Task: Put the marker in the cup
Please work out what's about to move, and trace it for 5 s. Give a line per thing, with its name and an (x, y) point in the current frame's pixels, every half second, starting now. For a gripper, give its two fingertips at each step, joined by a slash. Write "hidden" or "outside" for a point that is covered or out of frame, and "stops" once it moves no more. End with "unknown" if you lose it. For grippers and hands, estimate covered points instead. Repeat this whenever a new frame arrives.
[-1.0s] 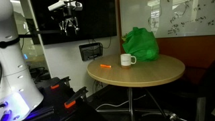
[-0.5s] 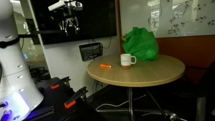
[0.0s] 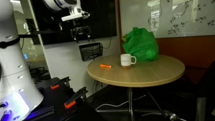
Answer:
orange marker: (106, 66) (106, 66) (106, 66) (106, 66) (106, 66) (106, 66) (106, 66) (106, 66) (106, 66) (108, 64) (110, 59)
gripper: (89, 41)/(79, 42) (98, 48)/(88, 50) (102, 51)/(93, 53) (102, 51)/(93, 54) (105, 55)/(97, 58) (106, 60)/(99, 62) (107, 62)/(101, 64) (105, 65)/(103, 66) (105, 66)/(103, 66) (108, 63)/(106, 64) (110, 58)/(109, 58)

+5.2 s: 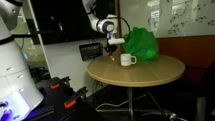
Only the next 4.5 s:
orange marker: (111, 57) (113, 53) (114, 51) (114, 51) (119, 48) (123, 48) (125, 50) (126, 54) (126, 57) (126, 58)
gripper: (111, 55)/(110, 56) (113, 51)/(111, 51) (114, 50)/(112, 50) (114, 49)/(113, 50) (119, 45)/(117, 46) (124, 45)/(122, 45) (125, 48)/(123, 48) (126, 51)/(124, 51) (129, 50)/(121, 51) (130, 43)/(120, 46)

